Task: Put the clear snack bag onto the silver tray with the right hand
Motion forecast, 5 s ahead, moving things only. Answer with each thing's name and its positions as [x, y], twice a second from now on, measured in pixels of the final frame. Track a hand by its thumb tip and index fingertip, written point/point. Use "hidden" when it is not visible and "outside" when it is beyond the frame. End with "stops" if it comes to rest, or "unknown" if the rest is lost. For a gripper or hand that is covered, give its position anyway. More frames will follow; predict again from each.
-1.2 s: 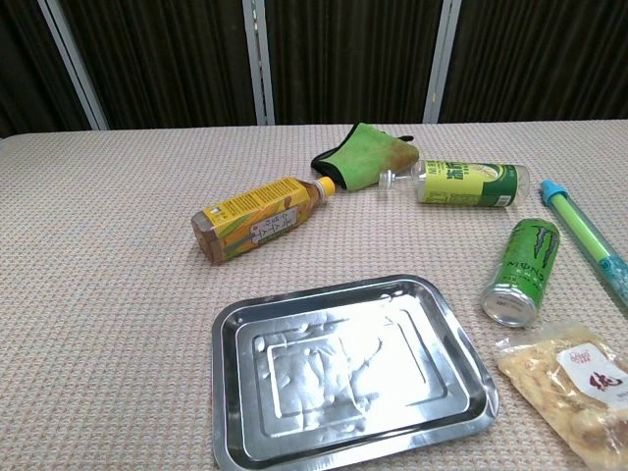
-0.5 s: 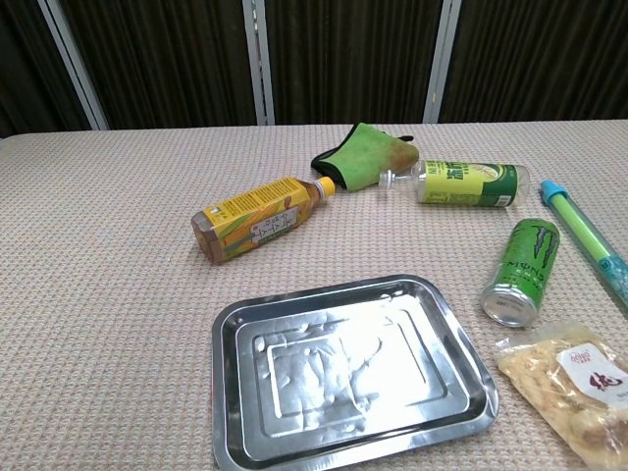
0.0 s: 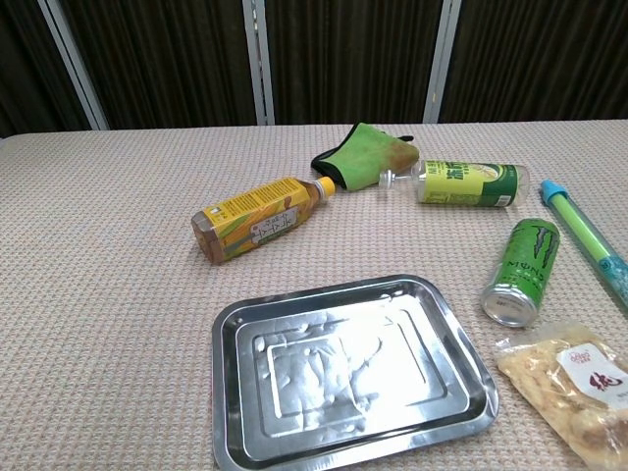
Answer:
clear snack bag: [579, 392] [579, 392] [579, 392] [579, 392] [587, 398] [608, 398] [554, 380] [447, 357] [339, 341] [309, 380] [309, 380]
right robot hand: outside outside [626, 387]/[537, 307] [626, 428]/[512, 350] [626, 437]/[529, 385] [626, 428]/[565, 394] [554, 415]/[507, 374] [432, 402]/[383, 346] [356, 386]/[257, 306] [447, 291]/[365, 190] outside

